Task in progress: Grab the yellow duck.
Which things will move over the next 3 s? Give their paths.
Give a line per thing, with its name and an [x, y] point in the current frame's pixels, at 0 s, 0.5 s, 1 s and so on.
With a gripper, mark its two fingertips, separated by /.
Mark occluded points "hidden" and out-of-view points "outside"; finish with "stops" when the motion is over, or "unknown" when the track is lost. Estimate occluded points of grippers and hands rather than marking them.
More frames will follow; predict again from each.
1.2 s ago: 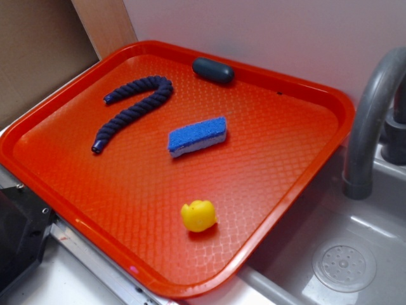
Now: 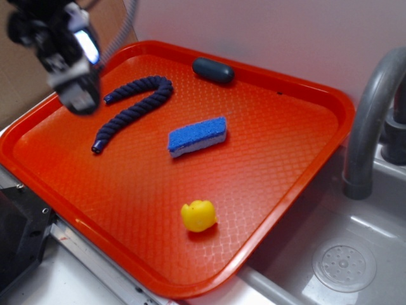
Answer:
yellow rubber duck: [199, 216] [199, 216] [199, 216] [199, 216] [199, 216] hidden [151, 151]
robot's right gripper: [107, 61]/[107, 97] [168, 137]/[166, 190] [186, 174]/[185, 228] [195, 191]/[195, 244] [204, 202]/[204, 248] [205, 206]/[207, 240] [125, 107]/[140, 129]

